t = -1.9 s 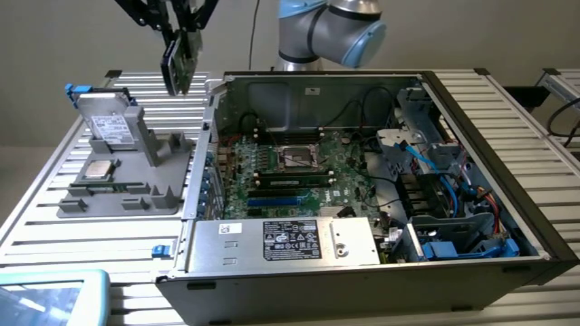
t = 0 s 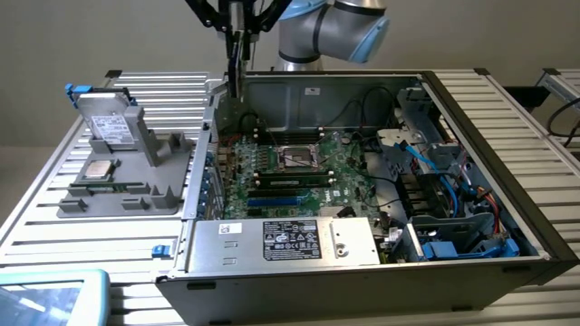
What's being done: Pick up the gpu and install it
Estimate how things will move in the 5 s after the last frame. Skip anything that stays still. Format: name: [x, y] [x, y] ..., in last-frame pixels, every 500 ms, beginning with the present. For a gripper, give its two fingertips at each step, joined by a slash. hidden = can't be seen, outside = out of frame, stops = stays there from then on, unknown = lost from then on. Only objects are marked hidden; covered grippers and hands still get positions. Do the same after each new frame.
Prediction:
graphics card: [237, 64] [252, 65] [259, 66] [262, 66] [275, 66] [288, 67] [301, 67] [315, 67] [323, 67] stops
gripper: [245, 56]/[232, 54] [261, 56]/[249, 55] [263, 56]/[250, 55] [269, 57]/[256, 56] [285, 57]/[273, 56] [301, 59]/[288, 57] [311, 59]/[299, 58] [319, 59]/[306, 58] [327, 59]/[315, 58] stops

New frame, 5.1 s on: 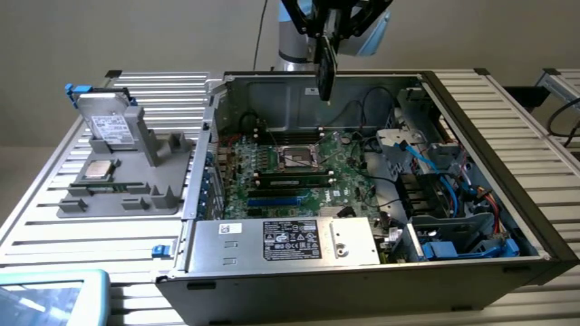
graphics card: [326, 67] [324, 72] [324, 76] [324, 78] [323, 77] [322, 77] [321, 76] [319, 76] [318, 74] stops
gripper: [328, 60]/[316, 60] [327, 66]/[315, 65] [326, 71]/[314, 71] [326, 72]/[314, 71] [325, 72]/[314, 72] [324, 72]/[313, 72] [323, 71]/[312, 72] [321, 70]/[310, 72] stops

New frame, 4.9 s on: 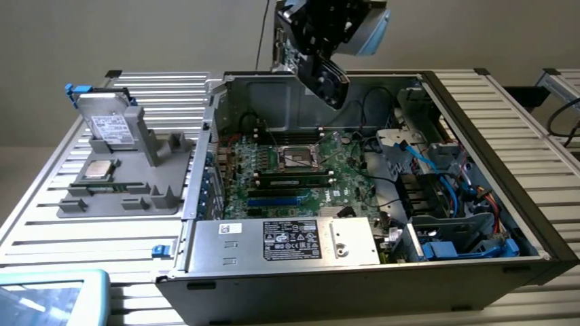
graphics card: [315, 72] [313, 72] [312, 72] [310, 72] [308, 72] [307, 72] [305, 72] [304, 73] [302, 74] [302, 76] [304, 79]
gripper: [317, 69]/[308, 73] [317, 70]/[308, 73] [316, 70]/[308, 74] [316, 71]/[309, 75] [315, 71]/[309, 76] [314, 72]/[309, 77] [313, 72]/[309, 78] [312, 73]/[309, 79] [311, 74]/[309, 81] [311, 76]/[310, 82] [313, 77]/[313, 84]

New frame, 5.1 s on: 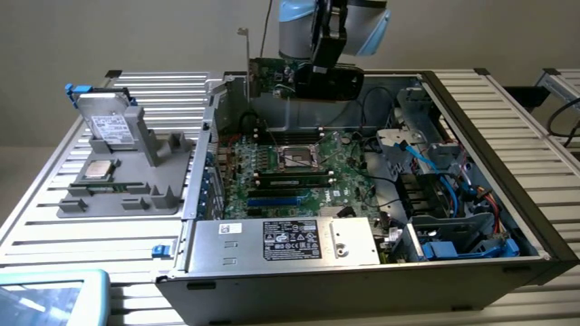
graphics card: [304, 80] [305, 81] [307, 83] [307, 85] [299, 89] [296, 94] [294, 99] [293, 104] [292, 109] [292, 114] [291, 120]
gripper: [314, 78]/[314, 84] [314, 79]/[315, 86] [314, 79]/[316, 86] [316, 82]/[317, 88] [308, 86]/[309, 92] [304, 91]/[305, 98] [302, 96]/[303, 103] [302, 102]/[303, 108] [301, 107]/[302, 113] [301, 112]/[302, 119] [300, 117]/[301, 123]

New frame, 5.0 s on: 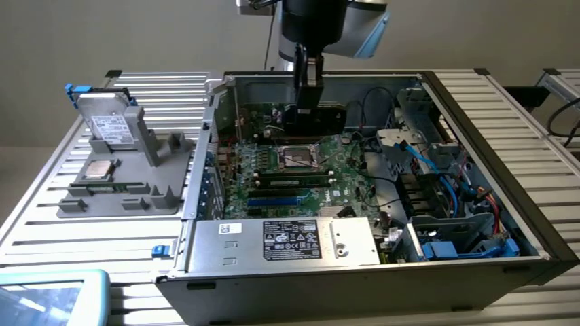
graphics card: [291, 120] [290, 123] [290, 126] [288, 126] [285, 128] [285, 132] [282, 139] [280, 147] [280, 152] [280, 158] [279, 162]
gripper: [300, 117]/[301, 123] [299, 121]/[300, 127] [299, 123]/[300, 129] [298, 123]/[299, 129] [295, 124]/[296, 130] [294, 128]/[295, 135] [292, 137]/[292, 144] [290, 145]/[290, 152] [290, 153]/[290, 160] [290, 157]/[290, 164] [288, 158]/[288, 166]

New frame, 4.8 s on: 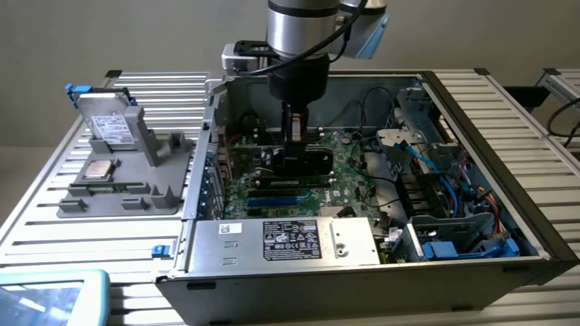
graphics card: [280, 161] [278, 163] [278, 167] [277, 170] [276, 172] [275, 174] [274, 177] [273, 180] [271, 182] stops
gripper: [289, 158]/[289, 165] [287, 160]/[288, 167] [287, 163]/[288, 171] [287, 166]/[287, 173] [286, 168]/[287, 176] [284, 170]/[285, 178] [283, 174]/[284, 181] [283, 176]/[283, 184] stops

